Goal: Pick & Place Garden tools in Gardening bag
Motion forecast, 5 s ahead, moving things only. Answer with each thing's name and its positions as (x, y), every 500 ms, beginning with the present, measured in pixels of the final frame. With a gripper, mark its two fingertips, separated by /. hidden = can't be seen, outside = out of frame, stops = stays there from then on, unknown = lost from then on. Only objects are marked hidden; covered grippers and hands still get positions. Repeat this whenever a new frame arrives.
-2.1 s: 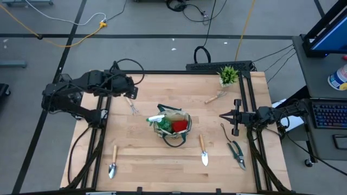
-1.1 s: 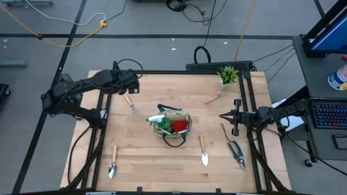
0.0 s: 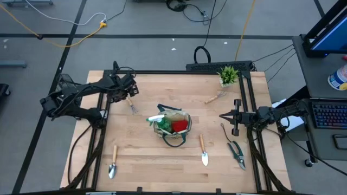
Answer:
wooden-handled garden fork: (131, 105) (131, 105) (131, 104) (132, 103) (133, 98) (138, 86) (142, 82) (144, 84) (147, 87) (158, 90) (175, 95)
robot's left gripper: (123, 98)/(131, 96) (125, 101)/(132, 97) (127, 100)/(132, 98) (129, 96)/(131, 96) (132, 93)/(134, 92) (139, 77)/(140, 76) (145, 71)/(145, 71) (148, 74)/(147, 75) (148, 77)/(148, 78) (160, 80)/(159, 82) (180, 86)/(179, 87)
robot's right gripper: (219, 116)/(219, 116) (219, 116)/(219, 116) (219, 116)/(219, 116) (219, 116)/(219, 116) (219, 116)/(219, 116) (220, 116)/(220, 115) (220, 115)/(220, 115) (225, 109)/(225, 109) (227, 97)/(227, 97) stops

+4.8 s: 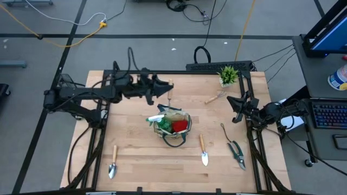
wooden-handled garden fork: (170, 94) (182, 98) (187, 100) (187, 99) (187, 98) (187, 97) (187, 99) (187, 101) stops
robot's left gripper: (173, 84)/(173, 86) (187, 89)/(187, 91) (192, 91)/(192, 93) (192, 90)/(192, 92) (192, 88)/(192, 91) (192, 88)/(192, 90) (192, 90)/(192, 92) (192, 92)/(192, 95) stops
robot's right gripper: (227, 97)/(227, 97) (227, 98)/(227, 98) (227, 98)/(227, 98) (223, 103)/(223, 103) (220, 107)/(220, 107) (212, 109)/(212, 108) (201, 103)/(203, 95) (192, 102)/(194, 94) (185, 102)/(186, 94) (184, 101)/(185, 96) (184, 99)/(185, 97)

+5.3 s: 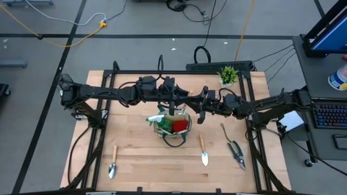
wooden-handled garden fork: (186, 103) (186, 103) (186, 105) (186, 106) (182, 112) (179, 117) (178, 118) (178, 119) (179, 120) (179, 122) (175, 121)
robot's left gripper: (192, 94)/(192, 98) (191, 90)/(192, 98) (188, 89)/(188, 100) (170, 84)/(173, 95) (165, 88)/(168, 99) (157, 85)/(160, 97) (149, 89)/(151, 102) (143, 97)/(144, 108) stops
robot's right gripper: (184, 100)/(184, 98) (184, 100)/(184, 98) (184, 101)/(184, 98) (183, 104)/(183, 102) (180, 111)/(180, 109) (176, 114)/(176, 112) (175, 115)/(176, 113) (177, 116)/(178, 114) (178, 118)/(179, 115) (177, 121)/(178, 118) (177, 121)/(178, 116)

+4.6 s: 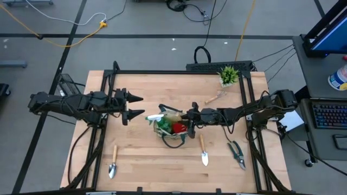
wooden-handled garden fork: (179, 122) (174, 121) stops
robot's right gripper: (177, 121)/(178, 118) (177, 121)/(178, 116) (176, 118)/(177, 113) (186, 104)/(186, 102) (191, 99)/(191, 98) (193, 99)/(193, 99) (206, 102)/(207, 97) (211, 101)/(213, 92) (215, 102)/(214, 94) stops

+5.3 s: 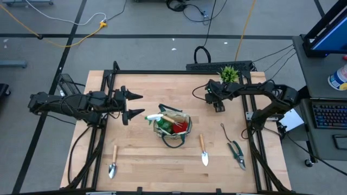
wooden-handled hand rake: (215, 97) (215, 98) (215, 99) (214, 100) (209, 107) (203, 114) (205, 117) (208, 120) (202, 119) (182, 112) (172, 112)
robot's right gripper: (214, 103)/(212, 96) (213, 103)/(213, 99) (213, 101)/(213, 100) (207, 103)/(208, 101) (200, 106)/(200, 105) (199, 112)/(198, 111) (206, 115)/(204, 114) (209, 120)/(206, 118) (202, 119)/(200, 117) (179, 106)/(179, 105) (169, 108)/(169, 106)

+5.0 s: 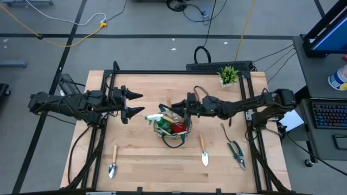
wooden-handled hand rake: (172, 112) (170, 119) (172, 122) (173, 123) stops
robot's left gripper: (143, 95)/(144, 107) (143, 95)/(144, 107) (143, 95)/(144, 107) (143, 95)/(144, 107) (143, 95)/(144, 107) (143, 95)/(144, 107) (143, 95)/(144, 107) (143, 96)/(144, 107) (144, 98)/(144, 109) (138, 111)/(140, 121) (124, 125)/(129, 131)
robot's right gripper: (169, 108)/(169, 106) (167, 117)/(167, 116) (171, 122)/(172, 120) (174, 124)/(175, 122) (174, 125)/(175, 121) (173, 121)/(174, 115) (181, 111)/(182, 106) (186, 107)/(186, 105) (193, 106)/(193, 106) (206, 104)/(206, 104) (213, 105)/(213, 105)

